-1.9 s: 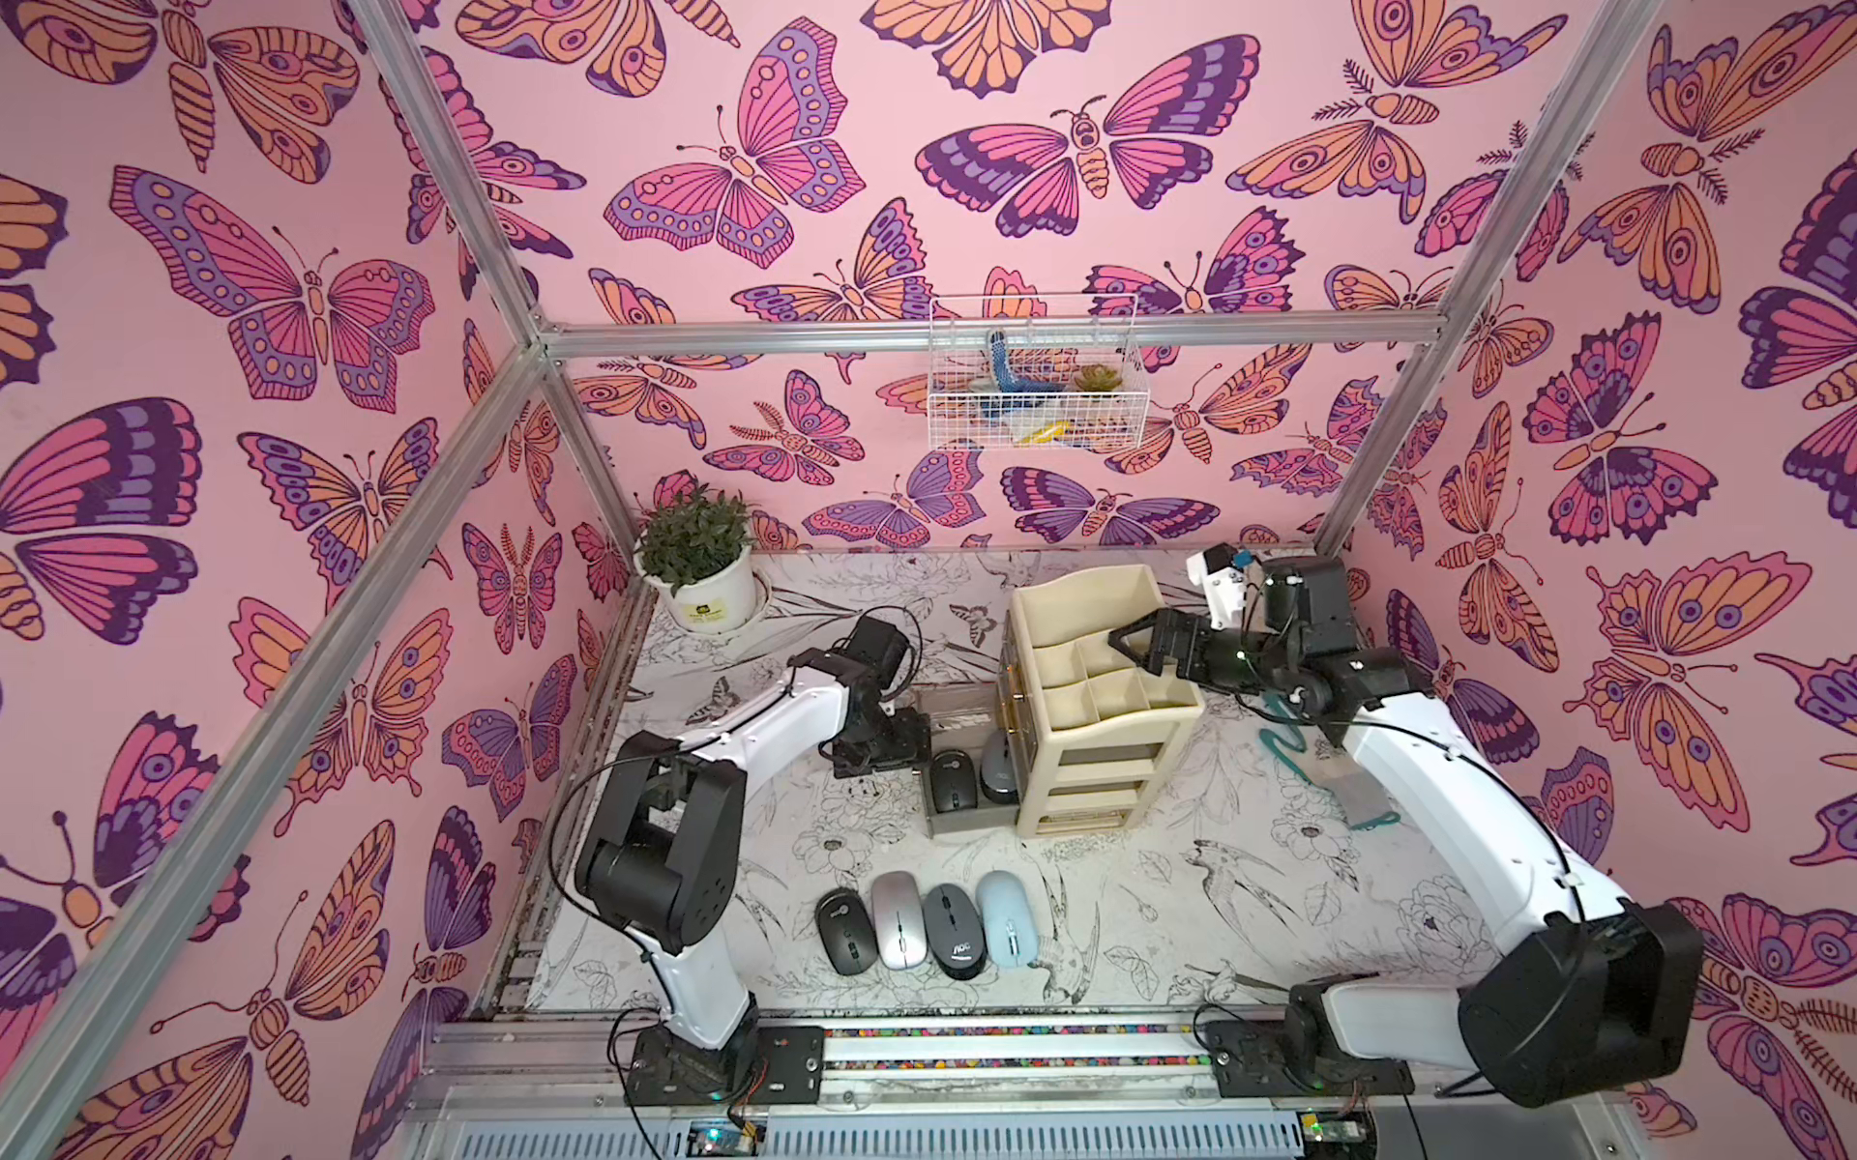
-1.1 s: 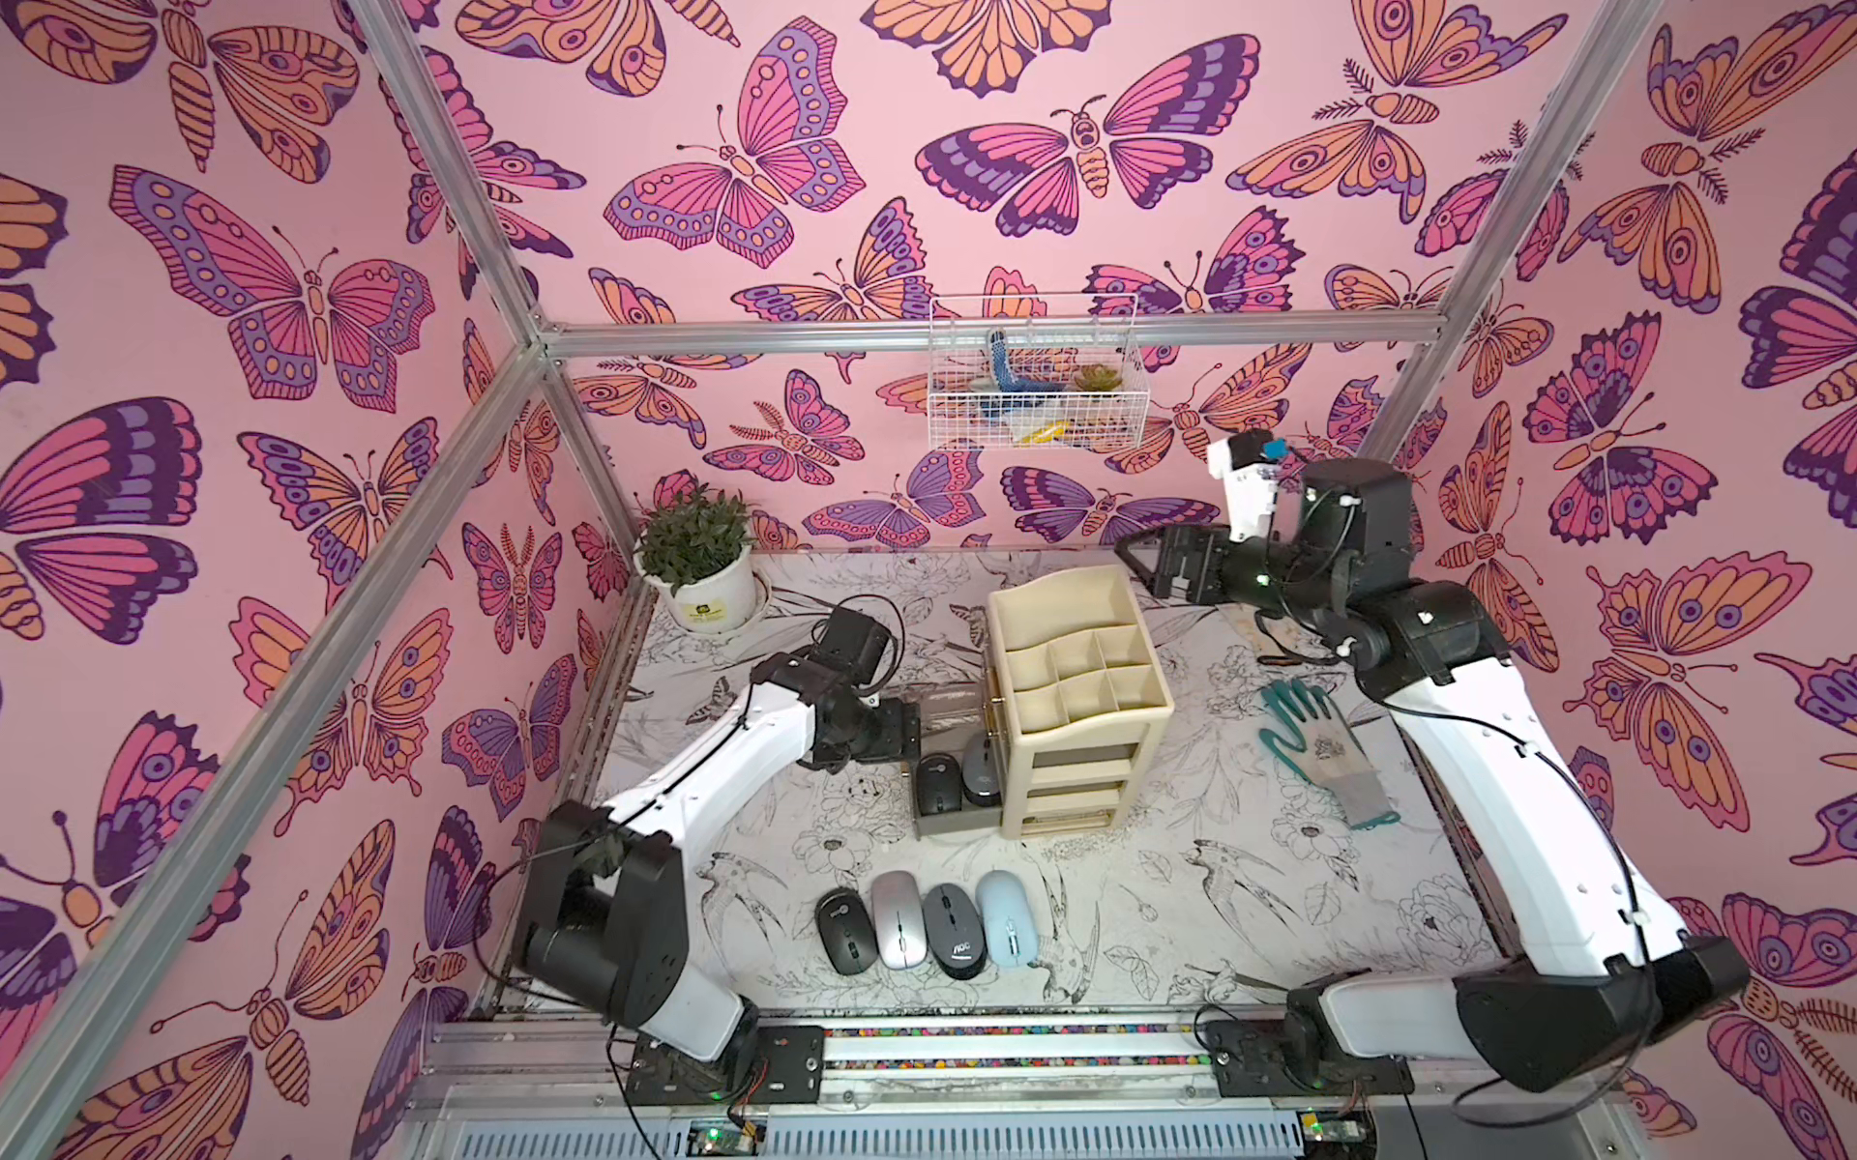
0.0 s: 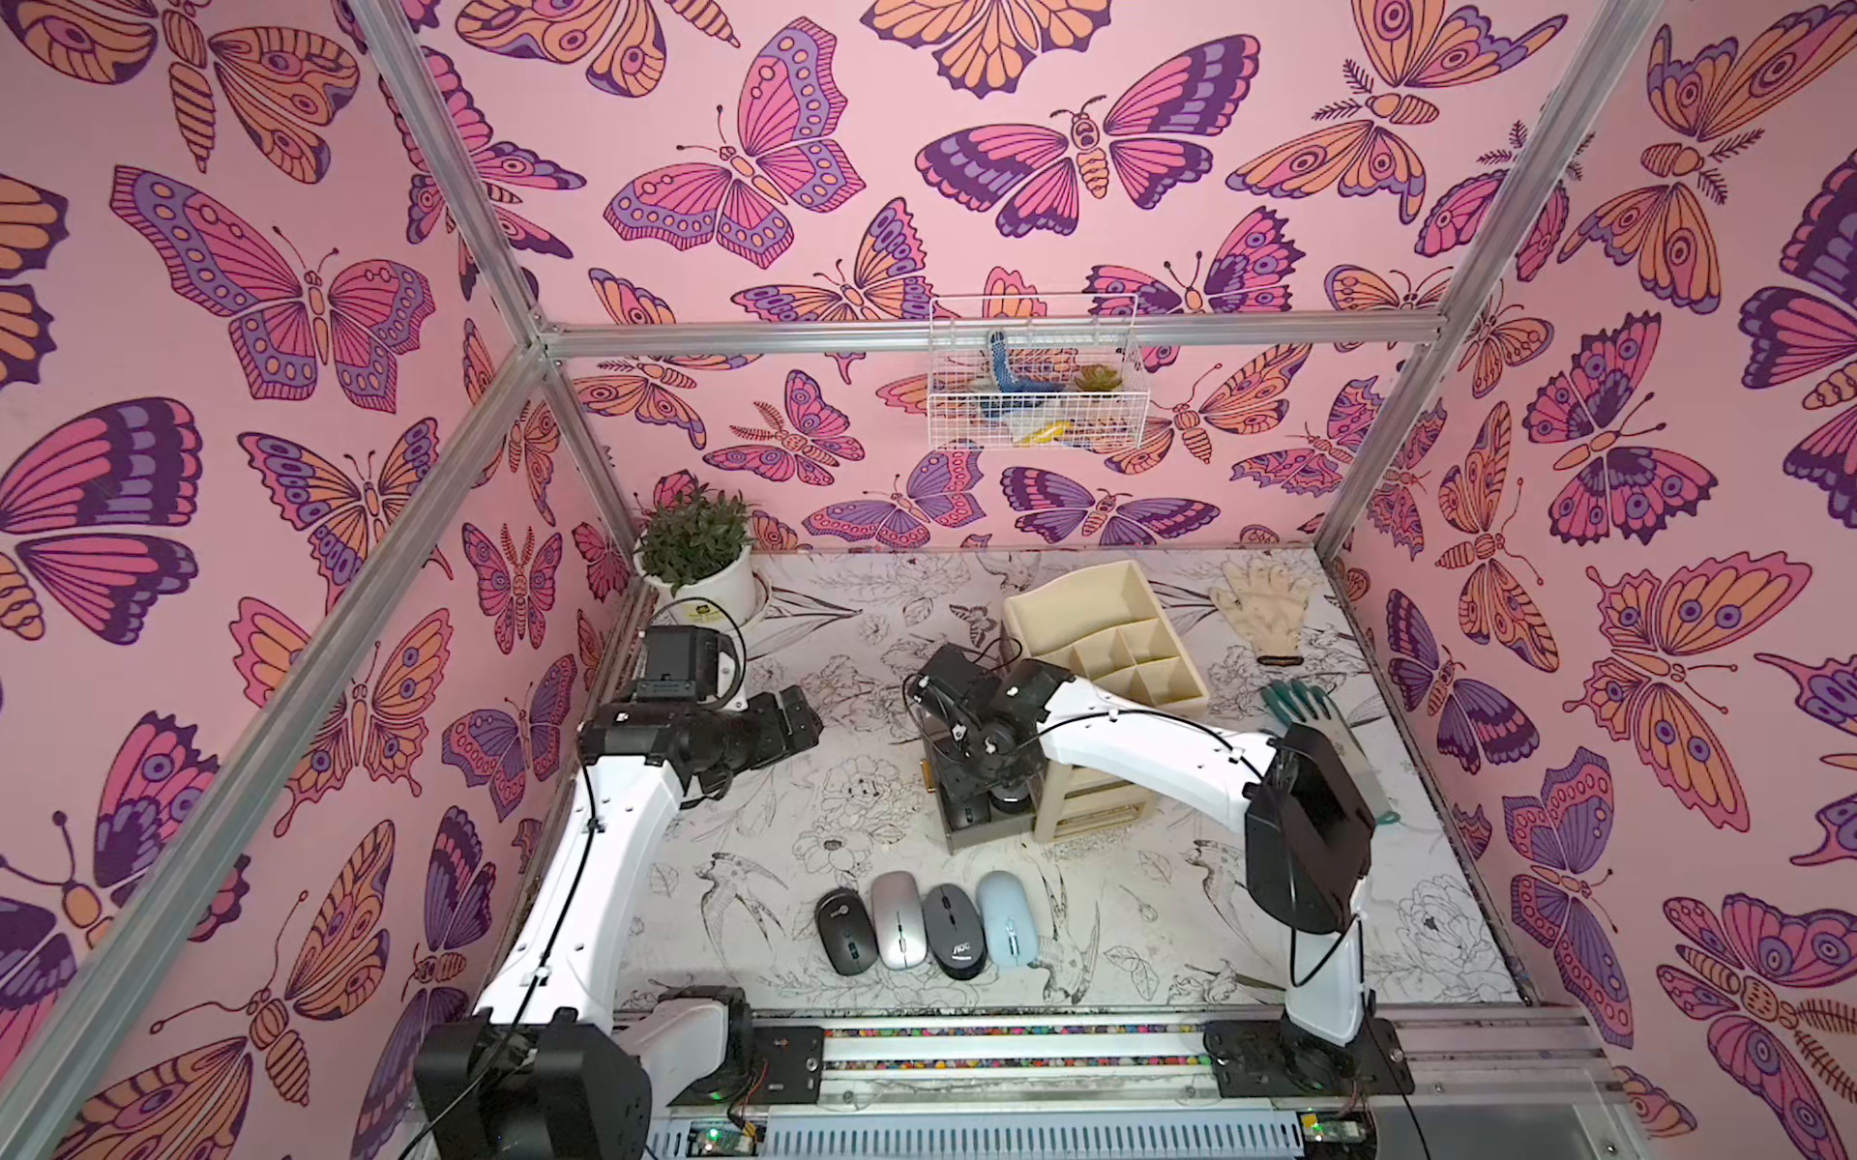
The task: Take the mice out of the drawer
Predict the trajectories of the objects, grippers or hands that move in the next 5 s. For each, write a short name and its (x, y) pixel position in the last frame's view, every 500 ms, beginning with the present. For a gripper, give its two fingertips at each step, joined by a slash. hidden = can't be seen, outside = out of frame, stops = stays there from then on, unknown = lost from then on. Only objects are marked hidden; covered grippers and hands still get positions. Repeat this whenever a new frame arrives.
robot's right gripper: (949, 780)/(985, 767) (950, 792)/(987, 779) (949, 822)/(995, 804) (958, 821)/(995, 804) (964, 802)/(992, 787) (953, 780)/(996, 756) (948, 801)/(992, 774) (942, 797)/(986, 765) (945, 794)/(983, 758) stops

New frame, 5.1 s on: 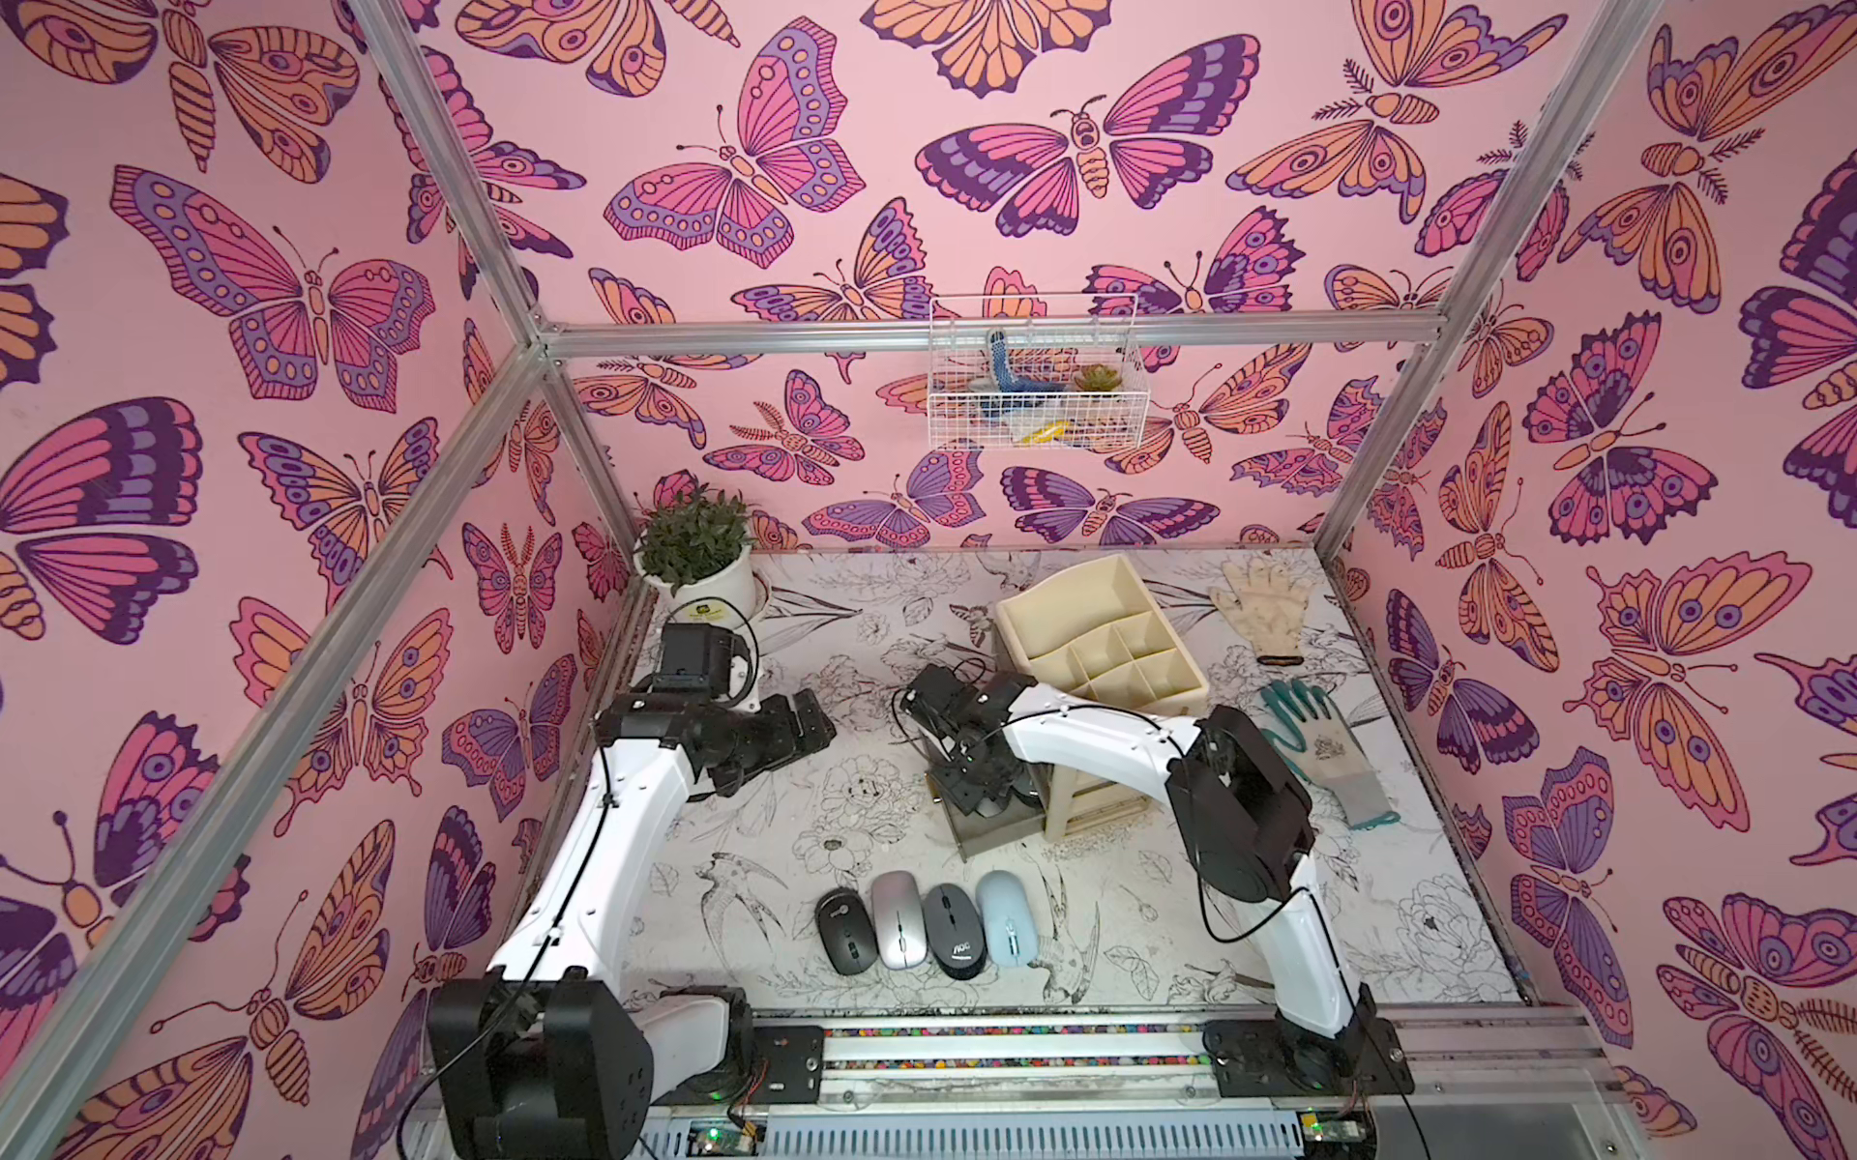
black computer mouse: (969, 792) (980, 790) (1008, 831) (1062, 922) stops
robot's left gripper: (766, 763)/(833, 731) (768, 763)/(834, 731) (776, 763)/(843, 733) (851, 740)/(920, 723) (903, 746)/(968, 736) (986, 725)/(988, 724) (1012, 736)/(1013, 736) (1048, 741)/(1049, 740) (1049, 744)/(1050, 743) (974, 754)/(976, 754) (923, 719)/(983, 704)
robot's right gripper: (959, 797)/(990, 768) (963, 781)/(995, 750) (1010, 876)/(1047, 840) (1049, 927)/(1091, 903) (1040, 914)/(1103, 880) (1131, 658)/(1218, 640) (1110, 633)/(1185, 616) (1105, 642)/(1177, 625) (1111, 639)/(1184, 619) (1108, 638)/(1181, 622) (1097, 614)/(1170, 591)

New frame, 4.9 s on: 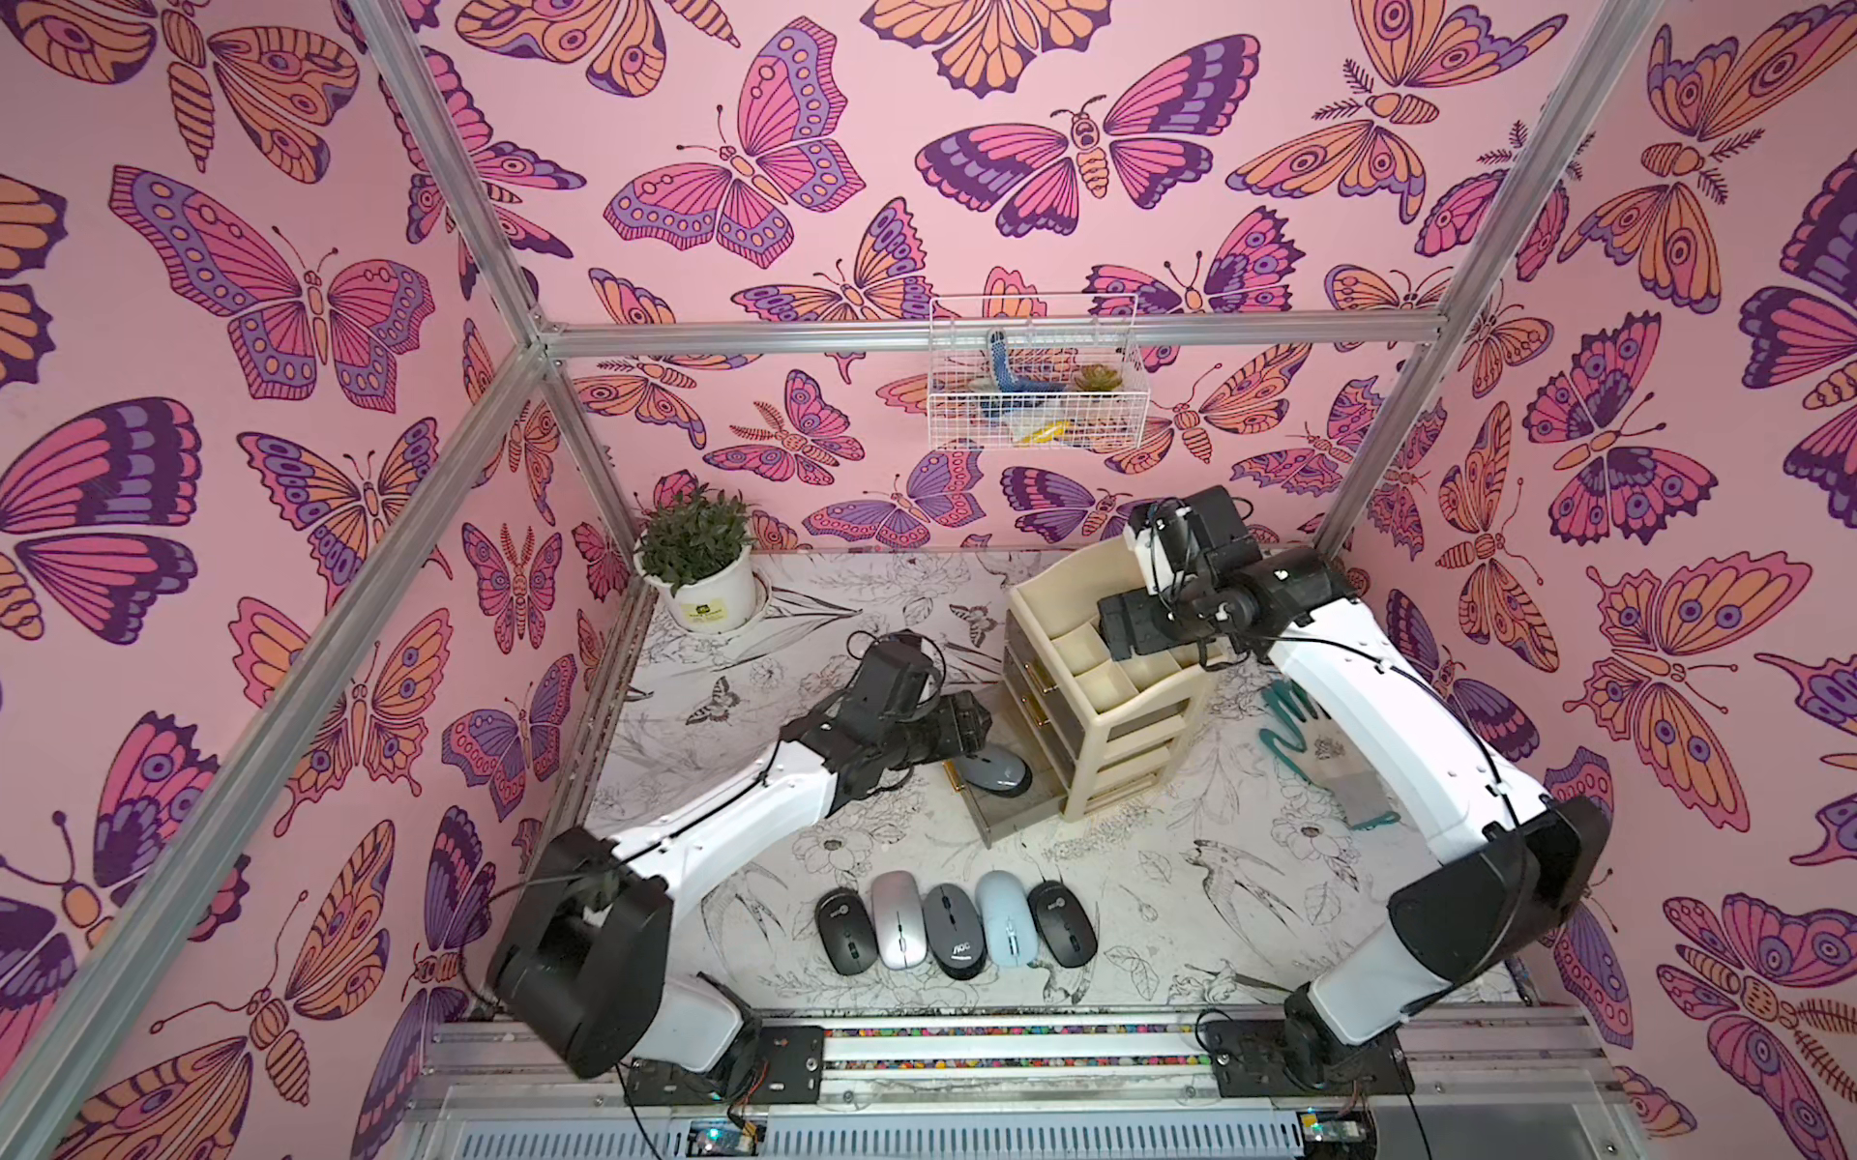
translucent gray drawer: (995, 760) (998, 761) (1001, 762) (1001, 760) (1001, 757) (1004, 757) (1001, 737) (995, 725) stops
robot's left gripper: (941, 730)/(989, 718) (795, 719)/(862, 696) (785, 745)/(849, 719) (788, 751)/(852, 725) stops
robot's right gripper: (1102, 629)/(1174, 610) (998, 647)/(1059, 590) (1000, 772)/(1014, 740) (990, 811)/(1002, 774) (994, 802)/(1013, 761) (985, 797)/(1006, 754) (976, 776)/(1010, 723) (981, 758)/(1008, 695) (975, 763)/(999, 699) (985, 750)/(998, 716) (988, 736)/(999, 710)

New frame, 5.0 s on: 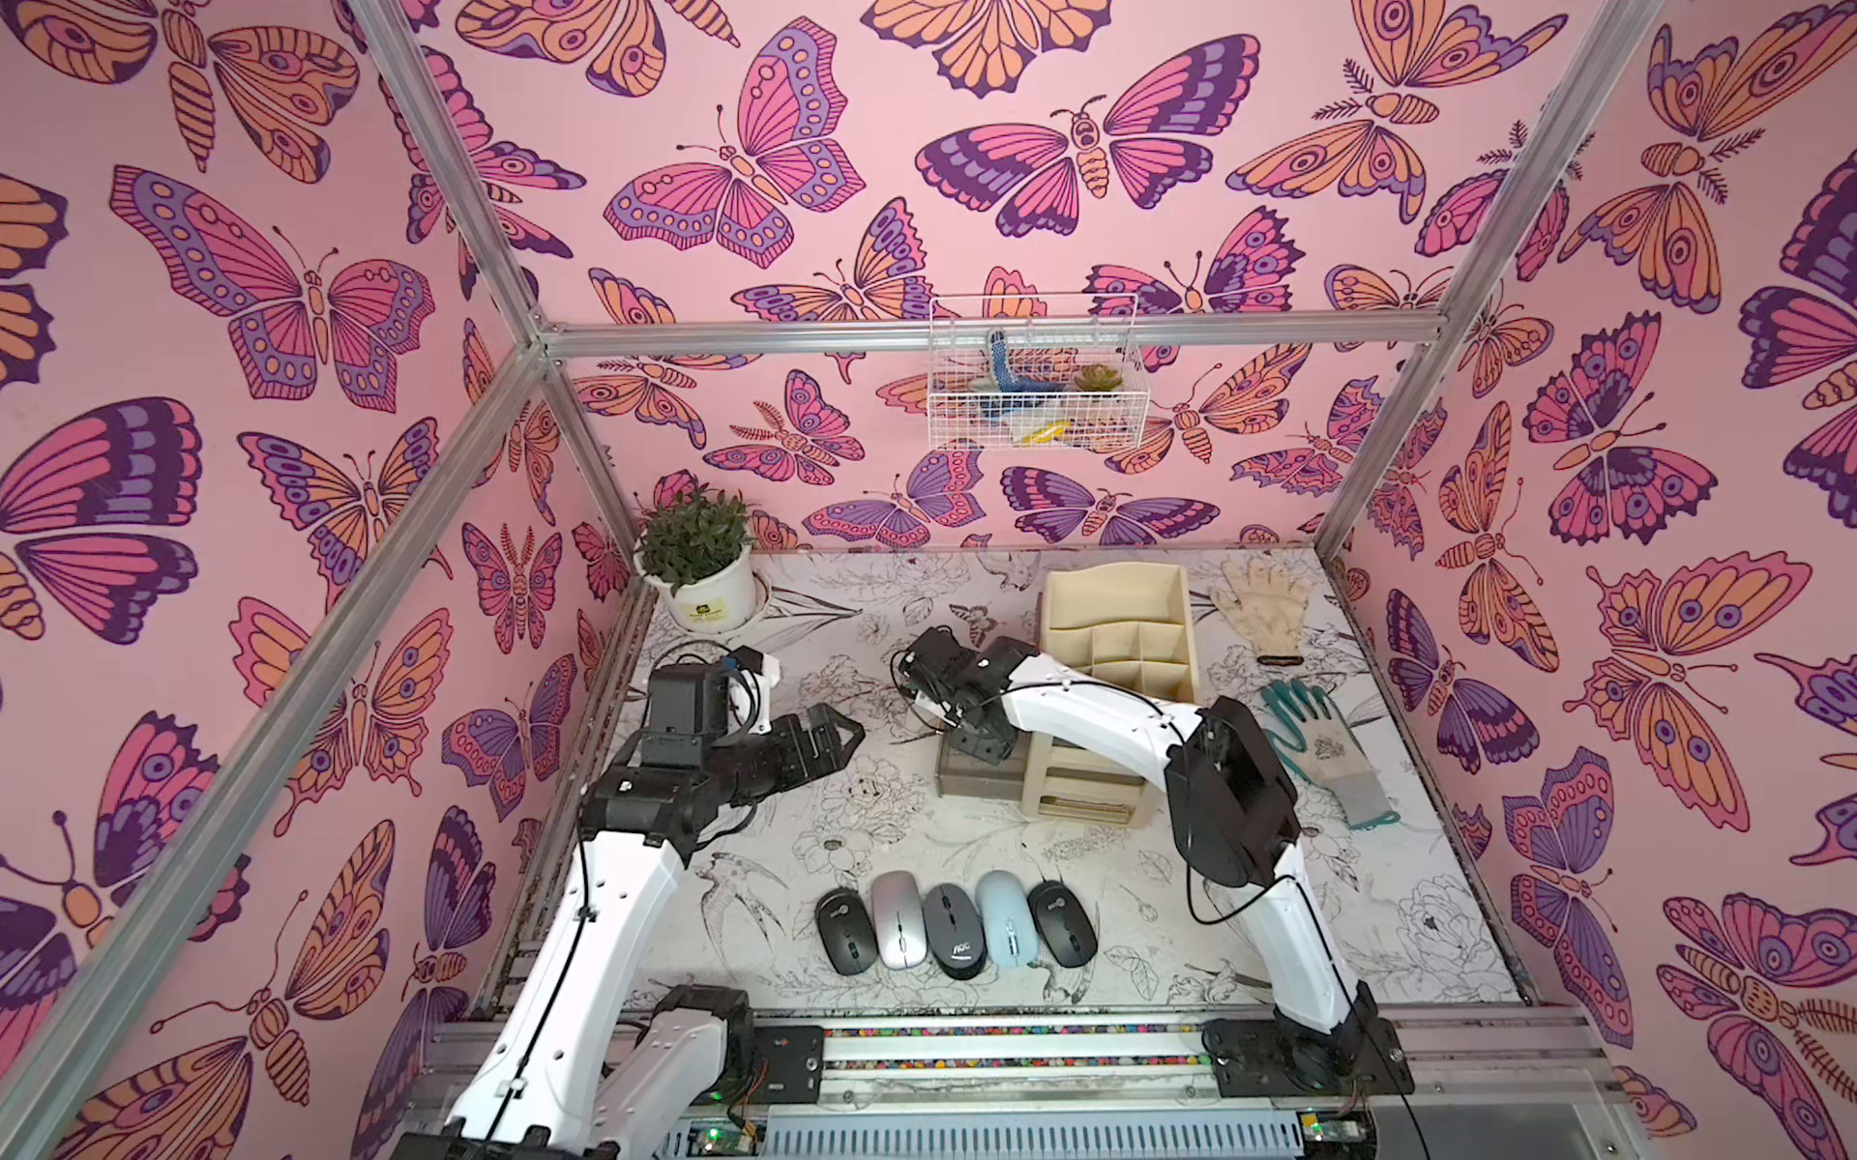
gray computer mouse: (978, 737) (978, 717) (1019, 746) (1040, 766) (1044, 773) (1035, 760) (995, 705) hidden hidden hidden hidden
translucent gray drawer: (986, 722) (986, 722) (1039, 755) (1067, 777) (1063, 784) (1057, 782) (1039, 767) (1038, 762) (1034, 761) (1018, 745) (994, 735)
cream desk organizer: (1111, 690) (1111, 690) (1160, 684) (1182, 681) (1172, 684) (1167, 684) (1158, 681) (1160, 682) (1154, 686) (1076, 689) (1025, 676)
robot's left gripper: (801, 757)/(861, 731) (801, 757)/(861, 731) (804, 757)/(863, 731) (805, 754)/(864, 728) (805, 754)/(864, 728) (806, 755)/(865, 728) (807, 756)/(866, 729) (835, 771)/(897, 750) (863, 801)/(929, 782) (915, 794)/(980, 779) (877, 784)/(941, 762)
robot's right gripper: (988, 736)/(999, 709) (958, 679)/(977, 660) (1026, 784)/(1041, 770) (1019, 762)/(1058, 741) (1021, 789)/(1066, 763) (1023, 792)/(1062, 769) (977, 686)/(1019, 657) (1216, 599)/(1277, 592) (1272, 680)/(1328, 689) (1129, 706)/(1172, 710) (1067, 684)/(1110, 685)

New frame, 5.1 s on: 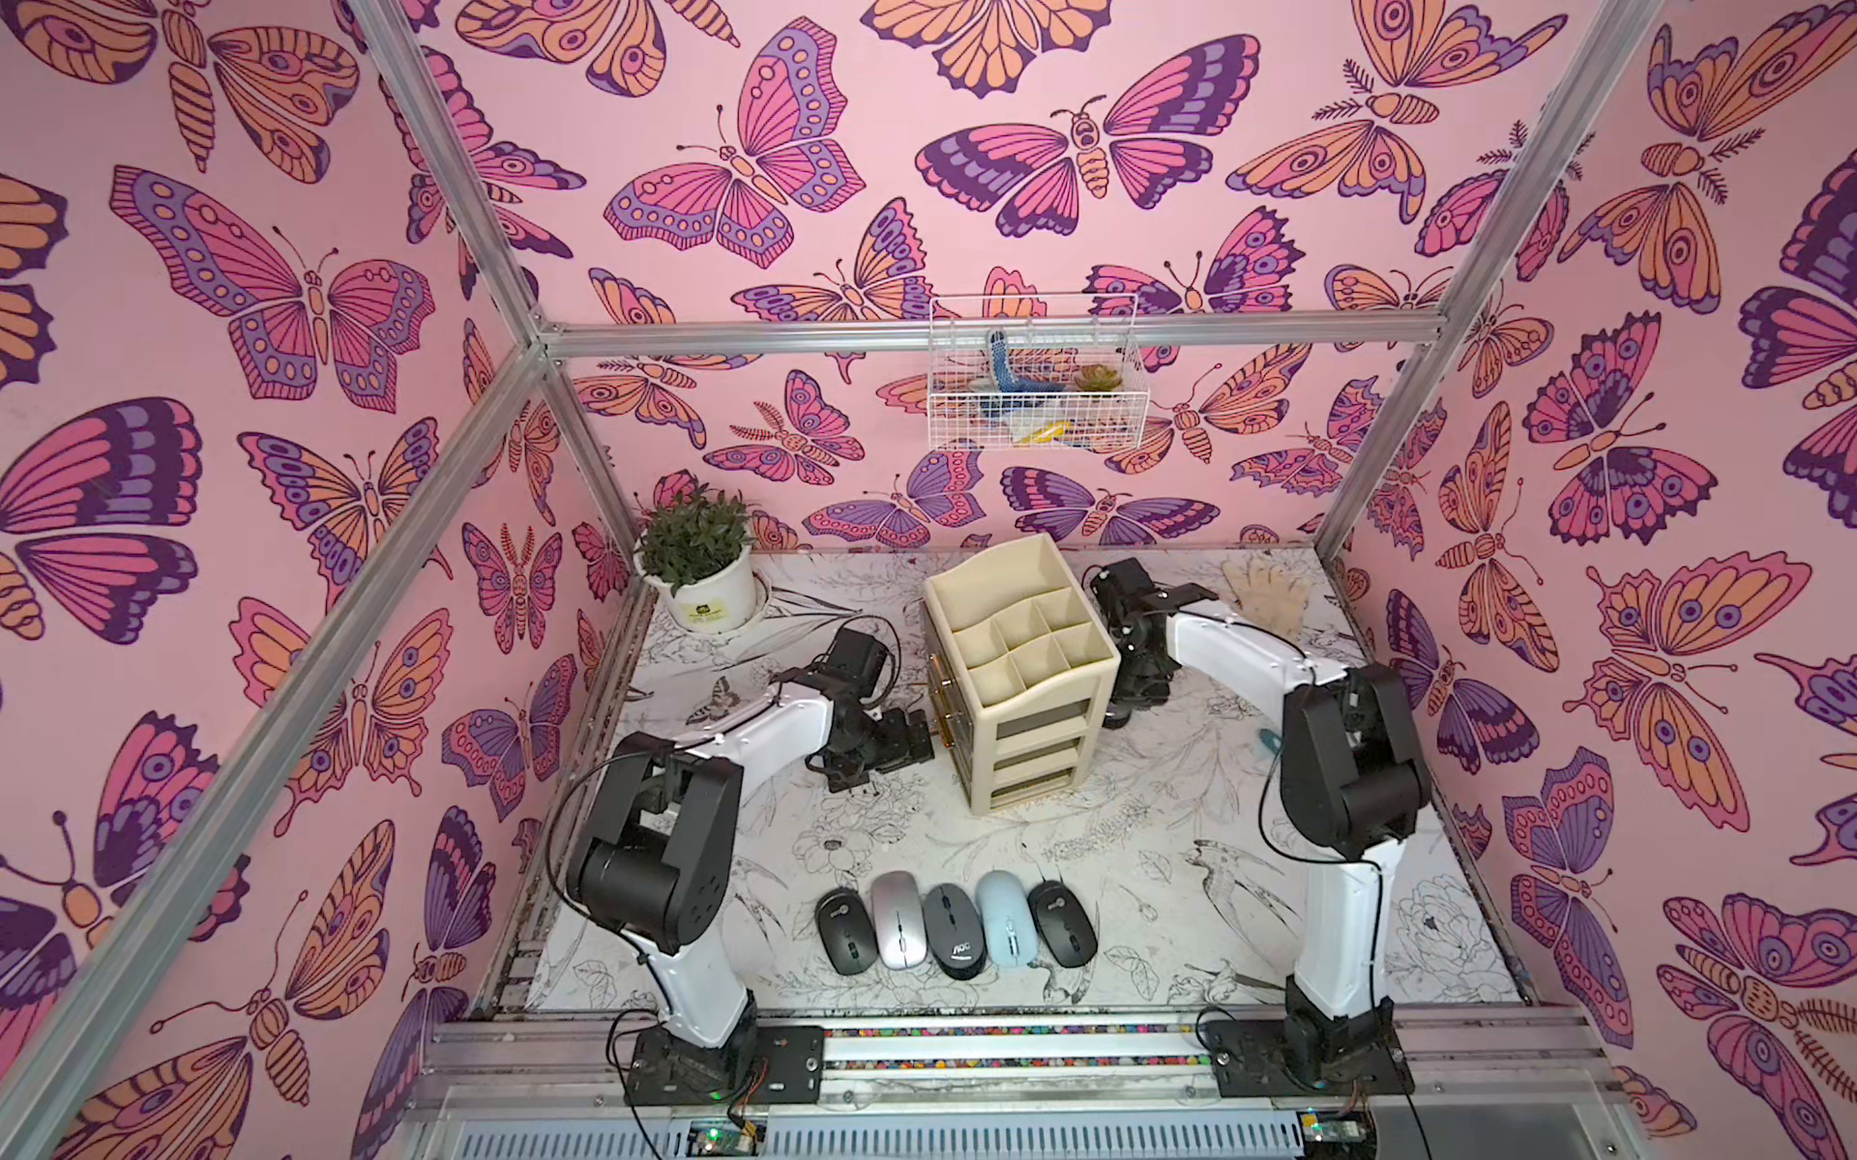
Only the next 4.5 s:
gray computer mouse: hidden (1161, 824) (1120, 902) stops
robot's left gripper: (869, 778)/(933, 755) (832, 767)/(900, 743) (804, 798)/(873, 770) (794, 797)/(863, 769) (715, 773)/(790, 747) (712, 747)/(784, 737) (720, 719)/(791, 713) stops
robot's right gripper: (1086, 700)/(1129, 700) (1132, 826)/(1183, 820) (1103, 907)/(1153, 897) (1097, 906)/(1175, 892) (1141, 782)/(1220, 789) (1214, 759)/(1293, 776) (1221, 726)/(1299, 736) (1212, 718)/(1285, 726) (1219, 708)/(1294, 717) (1221, 700)/(1294, 711)

